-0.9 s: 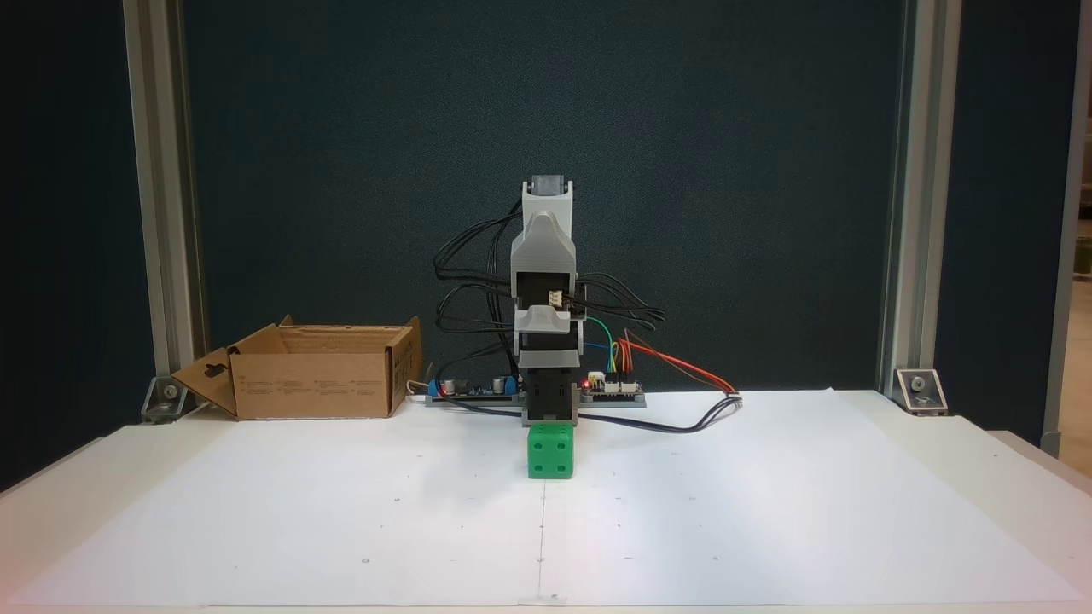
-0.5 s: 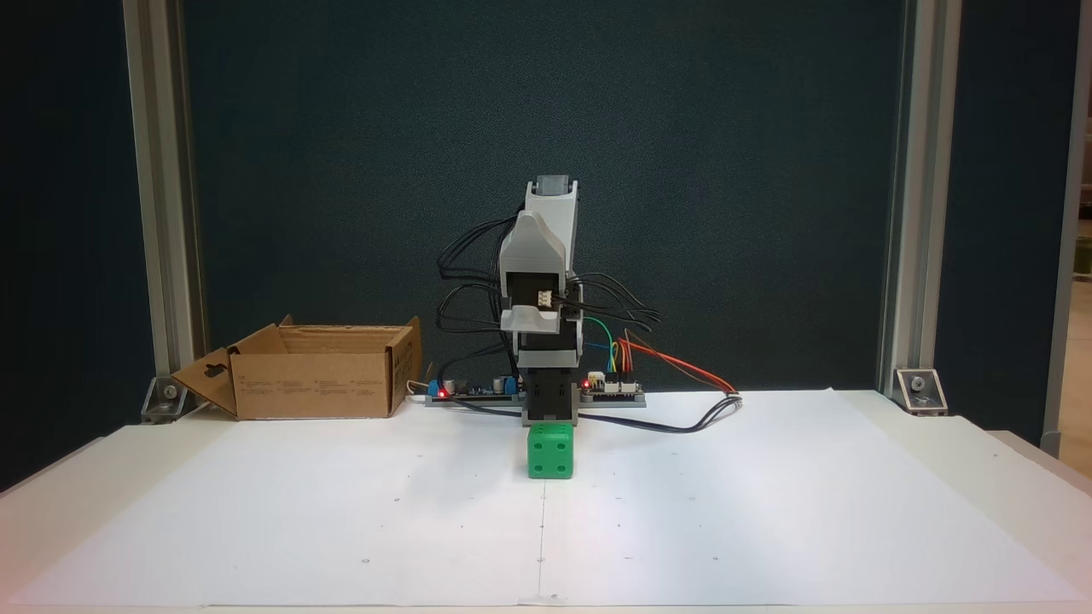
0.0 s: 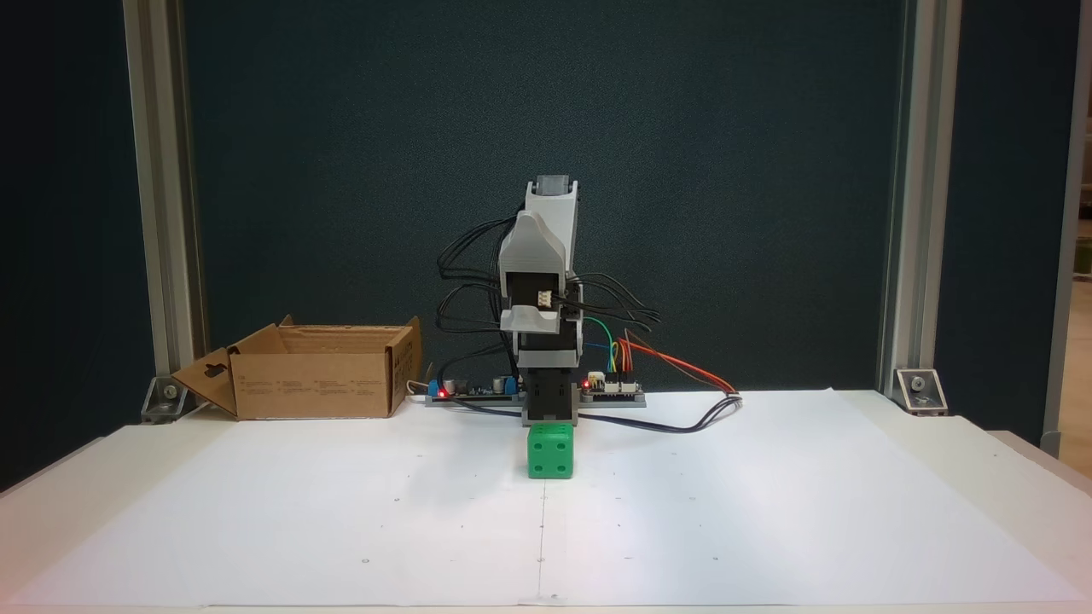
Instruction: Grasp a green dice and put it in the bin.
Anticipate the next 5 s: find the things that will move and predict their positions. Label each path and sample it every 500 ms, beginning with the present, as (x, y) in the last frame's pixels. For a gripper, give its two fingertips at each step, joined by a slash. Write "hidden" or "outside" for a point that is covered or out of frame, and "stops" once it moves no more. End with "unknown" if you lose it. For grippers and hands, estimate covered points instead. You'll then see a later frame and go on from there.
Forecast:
gripper: (536, 224)/(533, 296) (535, 210)/(532, 279) (536, 210)/(533, 279) (523, 123)/(520, 202) (516, 175)/(525, 250) (546, 373)/(551, 366) (544, 406)/(550, 390) (540, 421)/(550, 404) (547, 456)/(554, 433) (558, 474)/(561, 448) (555, 484)/(561, 457)

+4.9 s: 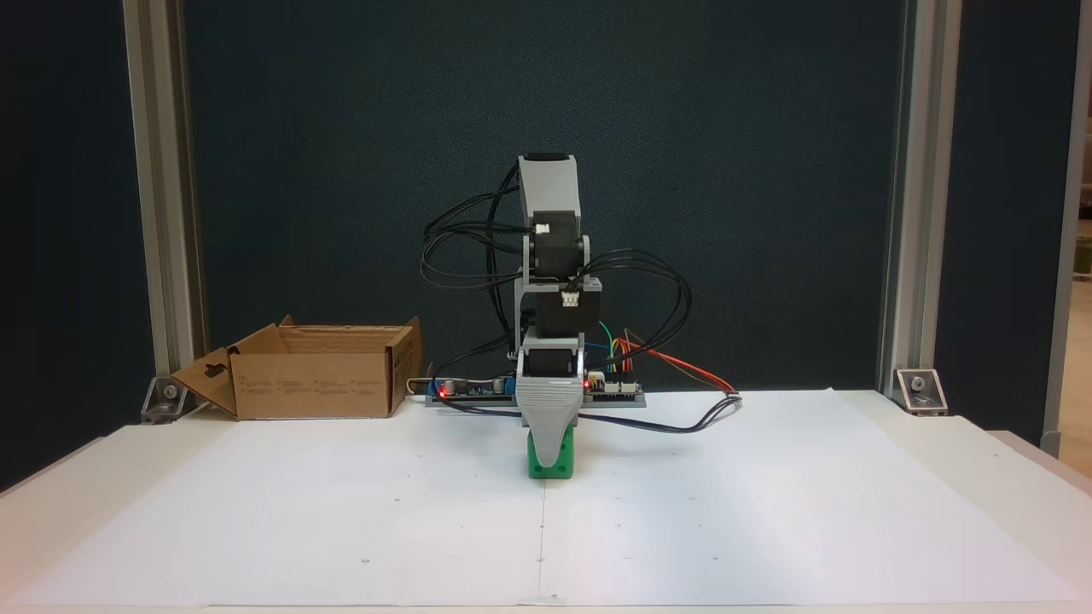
green dice: (549, 452) (549, 452) (550, 452) (551, 450) (515, 324) (338, 300) hidden hidden hidden hidden hidden
gripper: (556, 483)/(561, 456) (551, 490)/(558, 462) (550, 494)/(557, 466) (553, 489)/(556, 475) (501, 355)/(514, 354) (283, 307)/(315, 316) (281, 340)/(306, 347) (206, 228)/(257, 267) (386, 252)/(421, 304) (569, 286)/(568, 348) (515, 242)/(519, 317)

